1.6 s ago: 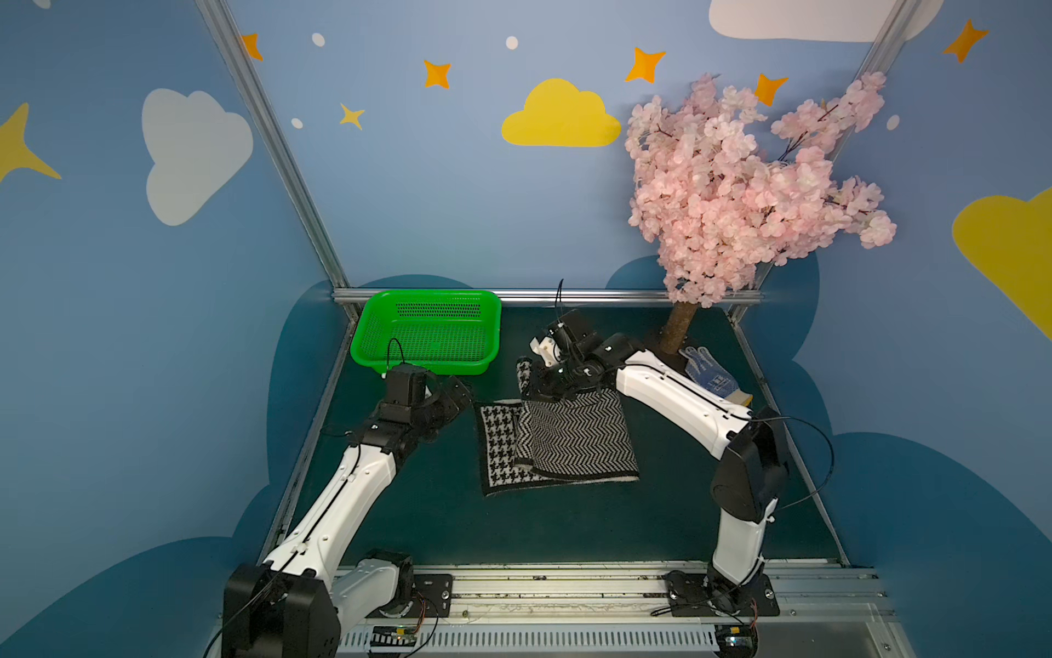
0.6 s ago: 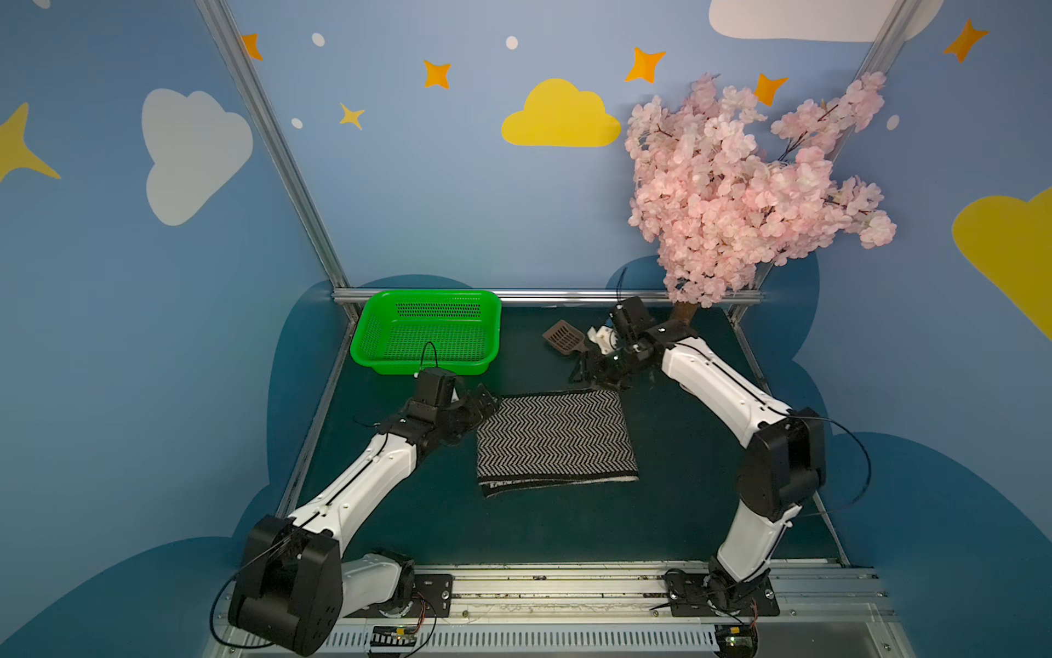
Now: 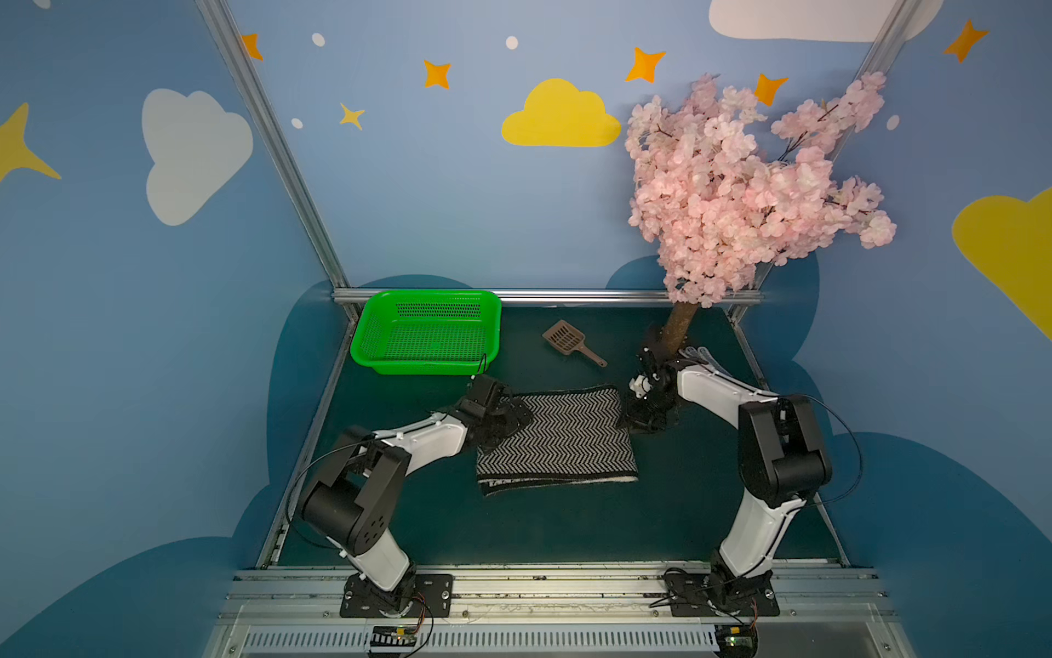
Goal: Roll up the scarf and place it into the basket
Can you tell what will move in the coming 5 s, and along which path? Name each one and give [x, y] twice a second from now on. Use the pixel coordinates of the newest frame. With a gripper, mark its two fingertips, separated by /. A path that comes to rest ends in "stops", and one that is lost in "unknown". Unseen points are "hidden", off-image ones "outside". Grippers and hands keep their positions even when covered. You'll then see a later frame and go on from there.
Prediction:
black and white patterned scarf: [556, 439] [551, 438] [546, 435] [544, 429] [541, 427] [541, 426] [540, 425] [534, 422] stops
left gripper: [533, 418]/[519, 401] [550, 396]/[541, 384] [566, 374]/[561, 367] [560, 372]/[555, 362] [540, 383]/[533, 366] [510, 396]/[500, 378] [482, 406]/[469, 388] [476, 408]/[463, 390] [474, 420]/[461, 402] [489, 424]/[475, 409] [503, 427]/[489, 417]
right gripper: [620, 426]/[623, 416] [599, 456]/[602, 447] [576, 483]/[578, 475] [550, 483]/[553, 473] [549, 483]/[554, 472] [550, 491]/[555, 480] [548, 494]/[553, 484] [536, 475]/[540, 468] [526, 462]/[528, 454] [531, 457]/[533, 449] [536, 452]/[538, 444]

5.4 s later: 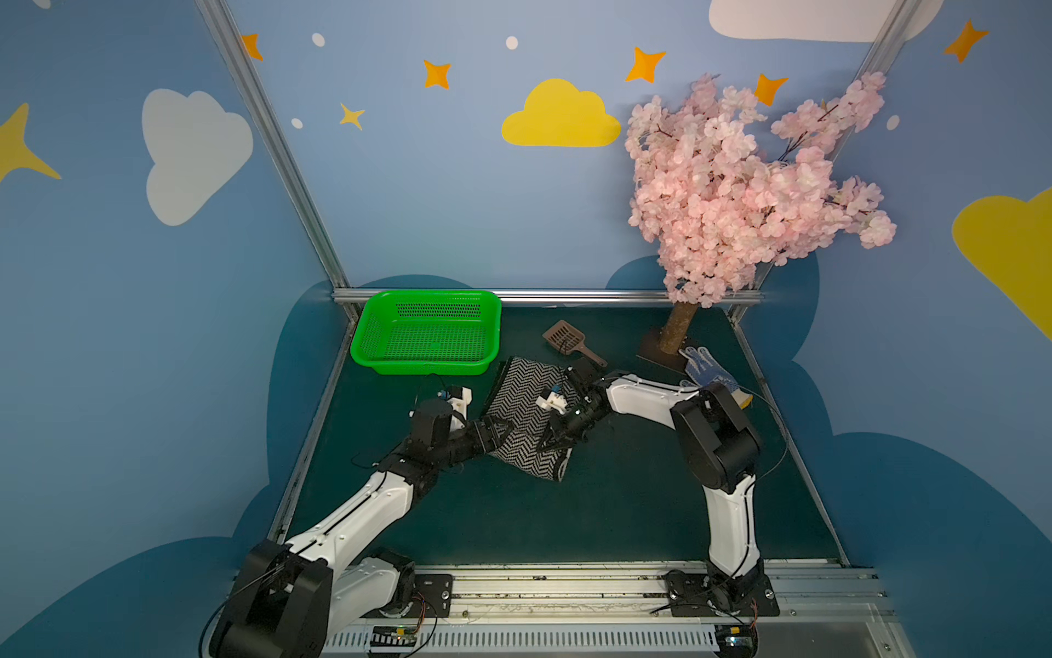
left gripper: [513, 428]/[500, 419] [514, 425]/[505, 417] [516, 422]/[510, 415] [516, 418]/[511, 411] [515, 416]/[510, 409] [507, 416]/[502, 409] [490, 410]/[482, 399] [502, 407]/[492, 393] [524, 405]/[514, 390] [529, 406]/[521, 391] [534, 401]/[527, 388]
right gripper: [539, 449]/[541, 441] [533, 452]/[530, 442] [526, 455]/[520, 442] [539, 498]/[518, 482] [548, 493]/[527, 479] [555, 484]/[538, 472] [560, 457]/[554, 447] [553, 461]/[552, 450] stops

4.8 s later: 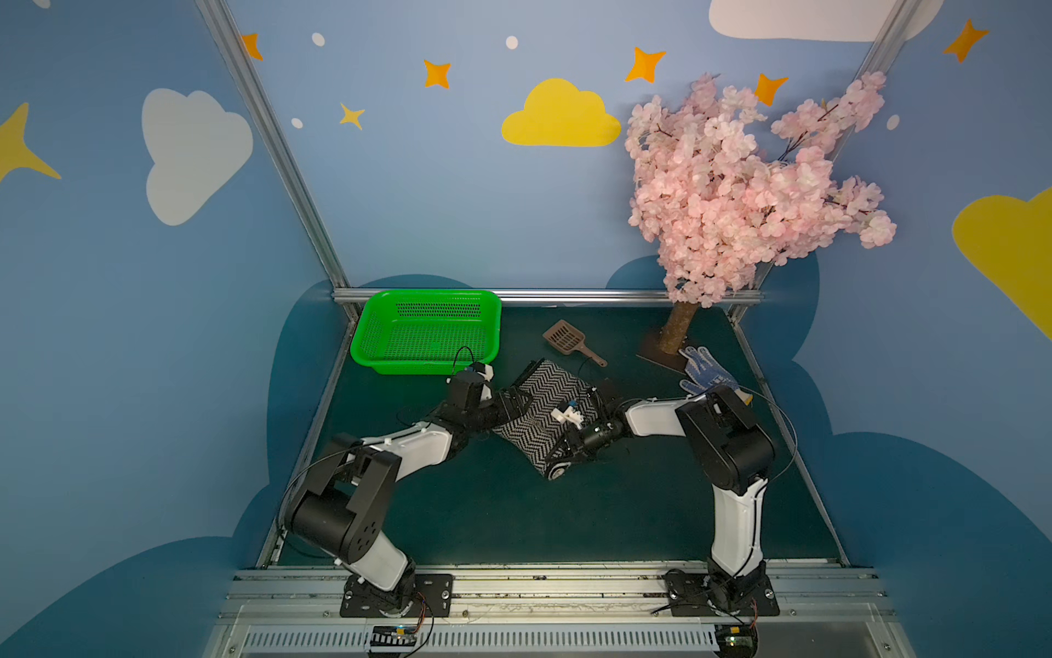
left gripper: [533, 405]/[526, 390] [536, 395]/[529, 385] [536, 395]/[529, 385] [536, 395]/[529, 385] [516, 398]/[510, 387] [501, 400]/[491, 385] [528, 397]/[519, 378] [547, 396]/[540, 378] stops
right gripper: [549, 466]/[549, 456] [549, 457]/[549, 447] [547, 474]/[541, 465] [545, 491]/[532, 483] [554, 484]/[543, 474] [559, 473]/[557, 461] [556, 475]/[561, 461] [557, 474]/[559, 459] [554, 480]/[546, 463] [550, 498]/[529, 479] [555, 496]/[537, 484]

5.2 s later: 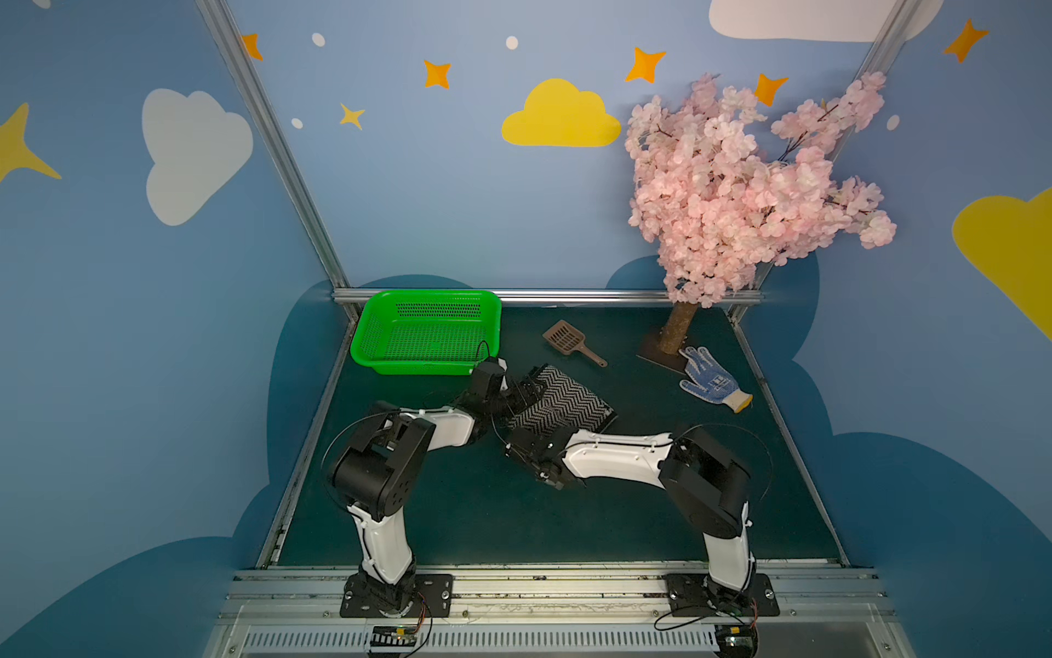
left gripper: [544, 392]/[537, 382] [511, 405]/[505, 396] [522, 401]/[515, 390] [533, 397]/[525, 384] [541, 395]/[533, 383] [545, 393]/[537, 382] [546, 391]/[537, 381] [543, 388]/[535, 379] [530, 389]/[521, 379] [506, 393]/[496, 380] [528, 421]/[519, 405]
right gripper: [559, 489]/[542, 477] [557, 475]/[546, 464] [559, 471]/[554, 458] [560, 466]/[563, 453] [559, 459]/[563, 446] [558, 458]/[555, 443] [550, 481]/[534, 466] [557, 488]/[534, 474] [560, 475]/[547, 462] [549, 462]/[549, 451] [552, 459]/[556, 447]

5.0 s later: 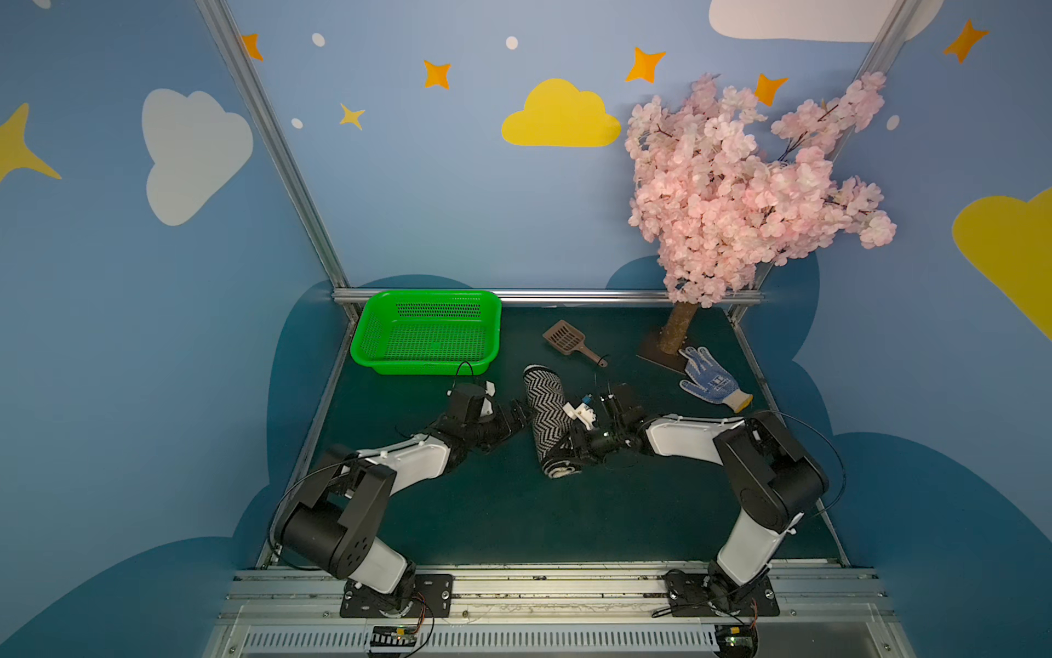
black and white patterned scarf: [552, 421] [557, 418] [557, 418] [557, 418] [557, 419] [557, 419] [557, 419] [533, 362] [468, 274] [463, 317] [461, 334]
left gripper: [528, 421]/[519, 405] [549, 419]/[541, 405] [556, 410]/[547, 396] [564, 400]/[554, 387] [569, 410]/[562, 395] [569, 413]/[565, 398] [564, 411]/[561, 398] [537, 357]/[531, 349] [471, 269]/[465, 264] [466, 313]/[460, 307] [458, 337]/[454, 329]
right gripper: [552, 459]/[556, 447] [556, 457]/[561, 447] [556, 456]/[561, 447] [556, 456]/[561, 446] [556, 456]/[561, 446] [554, 456]/[559, 446] [556, 454]/[561, 441] [597, 416]/[605, 405] [608, 418]/[618, 406] [600, 419]/[610, 405] [602, 406]/[612, 393]

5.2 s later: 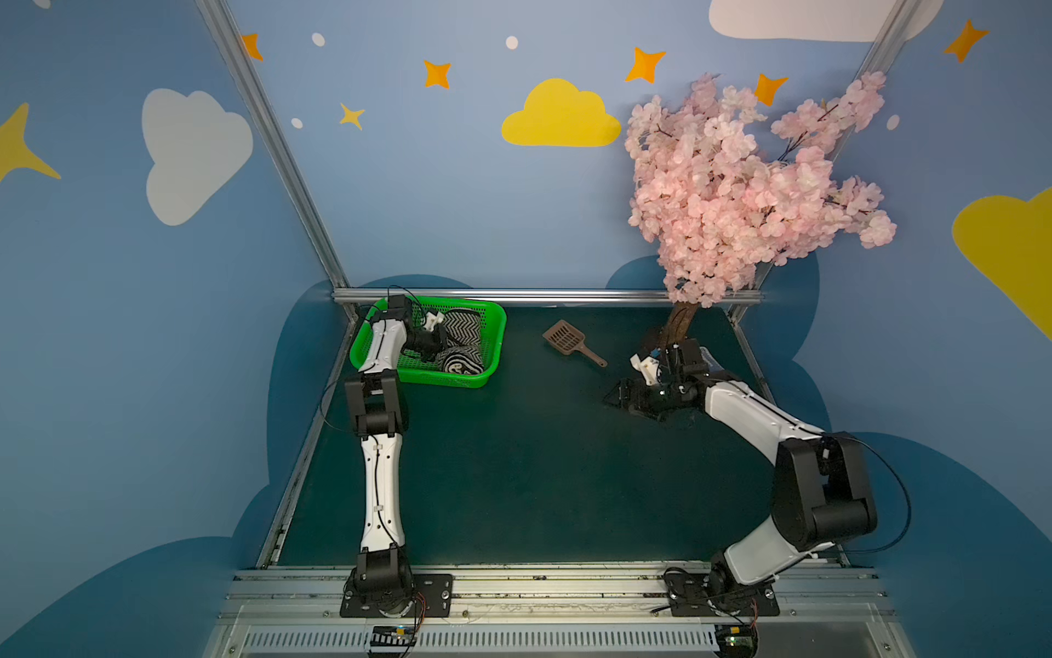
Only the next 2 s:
left gripper: [455, 347]/[452, 337] [451, 346]/[447, 328] [431, 382]/[423, 361] [430, 427]/[421, 406] [445, 443]/[442, 424]
right gripper: [603, 401]/[613, 388] [637, 385]/[645, 370] [673, 396]/[678, 377] [674, 420]/[679, 401] [669, 426]/[674, 408]

